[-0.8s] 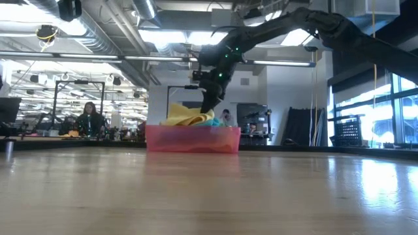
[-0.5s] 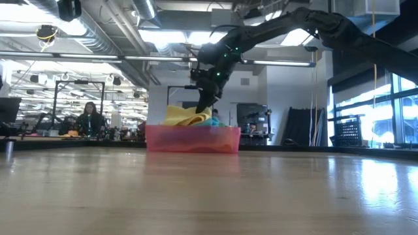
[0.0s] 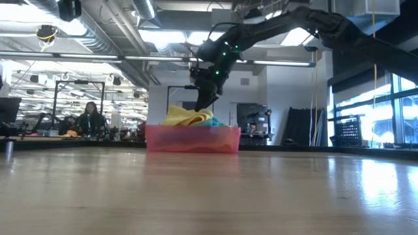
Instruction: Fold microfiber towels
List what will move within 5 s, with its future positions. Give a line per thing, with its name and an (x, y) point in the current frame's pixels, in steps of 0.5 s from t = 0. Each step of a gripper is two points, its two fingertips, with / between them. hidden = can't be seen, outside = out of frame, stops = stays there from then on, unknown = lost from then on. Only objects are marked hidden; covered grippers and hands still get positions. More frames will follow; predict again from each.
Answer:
robot's left gripper: outside outside outside (115, 3)/outside outside outside (114, 1)/outside outside (106, 12)/(106, 12) (110, 31)/(109, 30) (111, 57)/(111, 56)
robot's right gripper: (196, 112)/(200, 112) (194, 97)/(199, 99) (185, 103)/(187, 104) (192, 126)/(192, 126) (196, 130)/(197, 130) (196, 126)/(196, 126) (196, 83)/(196, 83) (220, 69)/(220, 70) (269, 69)/(270, 70) (312, 67)/(312, 68) (336, 80)/(336, 81)

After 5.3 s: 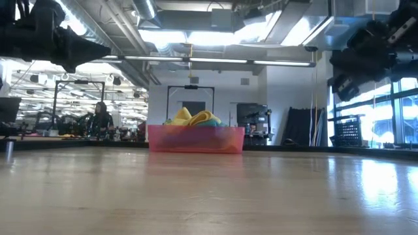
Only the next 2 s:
robot's left gripper: (111, 53)/(111, 52) (115, 70)/(114, 69) (111, 71)/(111, 70) stops
robot's right gripper: (332, 62)/(331, 64) (324, 54)/(323, 56) stops

